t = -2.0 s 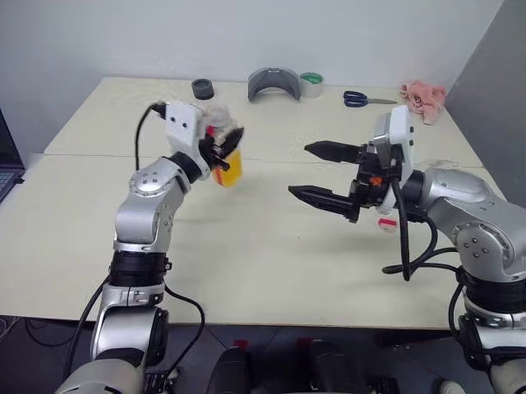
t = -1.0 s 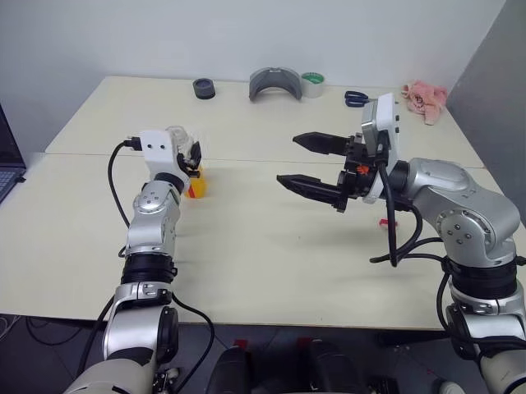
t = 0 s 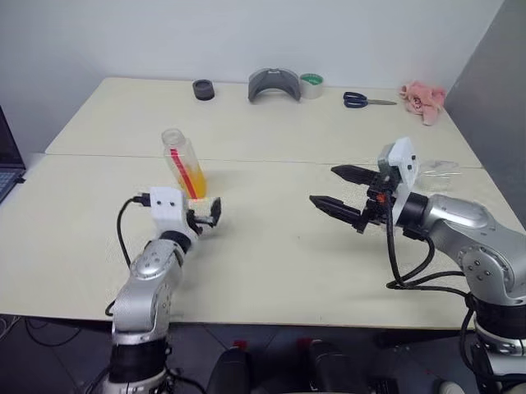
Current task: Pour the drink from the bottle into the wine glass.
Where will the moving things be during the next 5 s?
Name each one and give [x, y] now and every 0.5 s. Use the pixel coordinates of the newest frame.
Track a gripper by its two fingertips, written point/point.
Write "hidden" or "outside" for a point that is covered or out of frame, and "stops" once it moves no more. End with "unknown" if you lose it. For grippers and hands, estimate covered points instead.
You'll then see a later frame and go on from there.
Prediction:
clear bottle with red stripe: [185, 164] [178, 167] [178, 167] [178, 167] [174, 169] [170, 170] [169, 170] [174, 172] [178, 174] [170, 176] [170, 176]
clear wine glass: [425, 172] [415, 172] [415, 172] [413, 172] [381, 147] [348, 123] [298, 98] [286, 137] [280, 172] [263, 163] [266, 166]
left gripper: [168, 198]/[219, 197] [261, 165]/[291, 197] [276, 180]/[303, 211] [280, 181]/[305, 213] [261, 194]/[288, 221] [243, 207]/[270, 228] [214, 221]/[245, 236] [196, 231]/[233, 243] [184, 245]/[225, 253] [180, 233]/[221, 243] [181, 231]/[222, 240]
right gripper: [309, 197]/[330, 169] [367, 172]/[379, 170] [385, 167]/[396, 165] [384, 161]/[394, 158] [358, 151]/[369, 147] [332, 140]/[344, 136] [293, 133]/[306, 130] [281, 162]/[292, 160] [274, 189]/[284, 187] [261, 185]/[271, 181] [256, 189]/[274, 182]

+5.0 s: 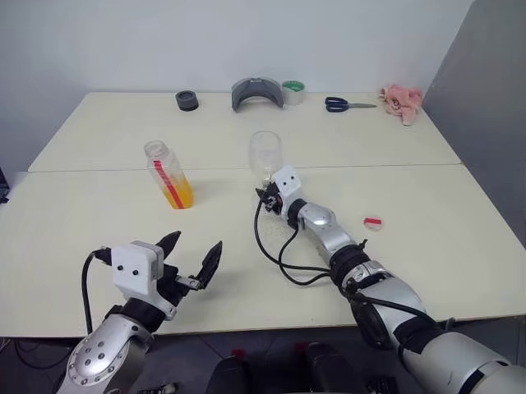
clear bottle with red stripe: [170, 176] [171, 175] [172, 174] [173, 172] [177, 170] [179, 169] [182, 168] [184, 160] [184, 140] [185, 120] [199, 110]
clear wine glass: [266, 166] [265, 165] [265, 165] [267, 164] [271, 163] [274, 163] [277, 163] [278, 163] stops
left gripper: [181, 231]/[222, 240] [173, 234]/[214, 241] [163, 240]/[205, 242] [139, 227]/[182, 227] [145, 204]/[185, 206] [152, 191]/[190, 192] [158, 178]/[196, 177] [163, 162]/[200, 161] [166, 145]/[201, 145] [168, 129]/[201, 129] [184, 114]/[214, 122]
right gripper: [256, 189]/[274, 182] [283, 208]/[303, 188] [317, 227]/[334, 199] [312, 235]/[324, 197] [307, 229]/[322, 194] [308, 224]/[325, 191] [309, 219]/[328, 188] [310, 214]/[330, 183] [310, 206]/[331, 176] [310, 199]/[332, 169] [309, 184]/[333, 156]

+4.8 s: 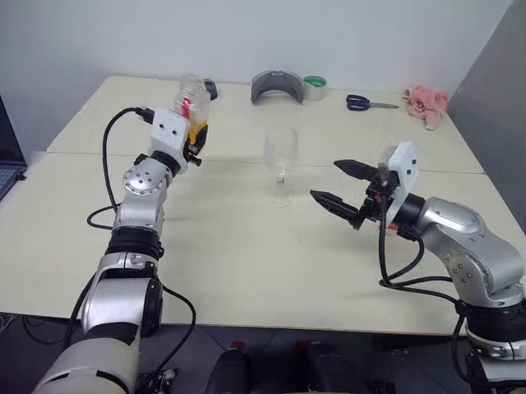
clear bottle with red stripe: [192, 112] [209, 107] [225, 102] [241, 104] [246, 107] [243, 105] [243, 105] [244, 103] [245, 97] [246, 96] [245, 92]
left gripper: [176, 121]/[207, 125] [196, 104]/[224, 118] [211, 93]/[236, 115] [232, 92]/[243, 120] [243, 92]/[244, 124] [240, 88]/[239, 121] [240, 86]/[235, 120] [240, 82]/[234, 117] [240, 74]/[233, 109] [242, 71]/[232, 106] [241, 68]/[231, 103]
right gripper: [310, 191]/[334, 163] [307, 173]/[332, 146] [303, 162]/[329, 135] [294, 157]/[320, 130] [296, 159]/[322, 132] [314, 174]/[341, 148] [323, 182]/[351, 155] stops

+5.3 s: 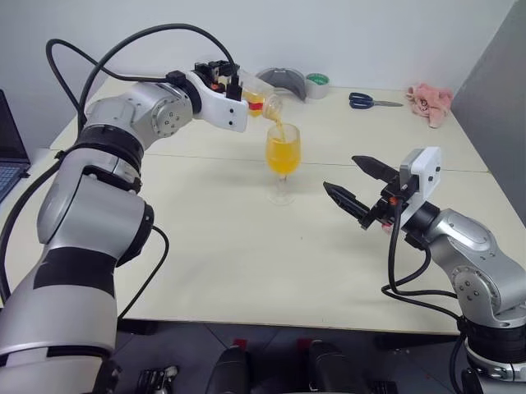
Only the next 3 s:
clear bottle with red stripe: [245, 90] [256, 82] [216, 59] [201, 135] [203, 154] [204, 164] [205, 168]
left gripper: [239, 67]/[230, 101] [248, 57]/[246, 95] [199, 69]/[228, 80] [186, 146]/[217, 145] [185, 158]/[221, 157] [183, 165]/[226, 164] [181, 174]/[227, 173]
right gripper: [323, 183]/[352, 158] [324, 184]/[352, 158] [323, 194]/[349, 165] [317, 225]/[338, 189] [315, 222]/[336, 186] [313, 220]/[334, 184] [313, 218]/[334, 184]

